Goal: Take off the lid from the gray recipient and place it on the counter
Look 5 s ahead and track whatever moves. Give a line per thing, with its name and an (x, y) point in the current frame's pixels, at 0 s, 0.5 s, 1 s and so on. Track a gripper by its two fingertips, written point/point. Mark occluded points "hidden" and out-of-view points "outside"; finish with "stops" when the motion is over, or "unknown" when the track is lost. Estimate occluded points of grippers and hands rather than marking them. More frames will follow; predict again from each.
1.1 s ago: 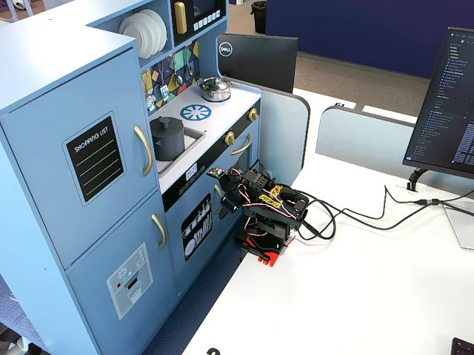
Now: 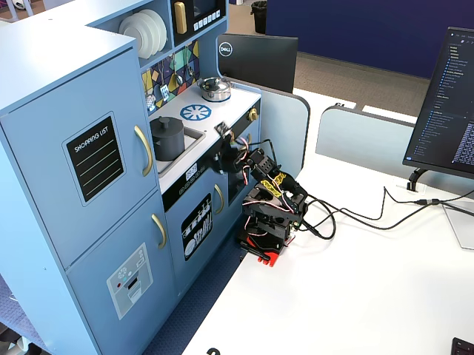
gray pot lid: (166, 126) (166, 126) (166, 126) (166, 126) (166, 126) (169, 121) (179, 111) (194, 116) (210, 121) stops
black robot gripper: (220, 175)/(223, 172) (197, 159)/(203, 153) (174, 143)/(183, 134) (159, 132)/(169, 122) (157, 129)/(165, 122) (163, 120)/(167, 116) (175, 108)/(179, 105) (190, 114)/(194, 111) (204, 120)/(209, 117) (198, 116)/(211, 115) (195, 110)/(211, 110)

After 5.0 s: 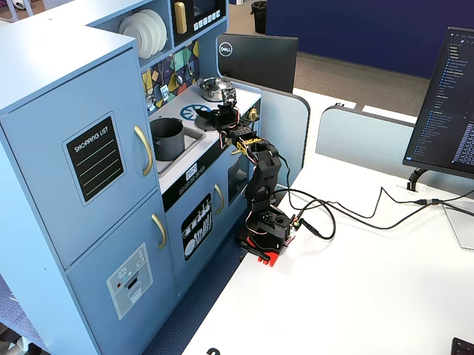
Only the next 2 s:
black robot gripper: (195, 110)/(211, 110) (219, 166)/(226, 165) (219, 214)/(222, 212) (220, 219)/(222, 217) (220, 219)/(222, 217)

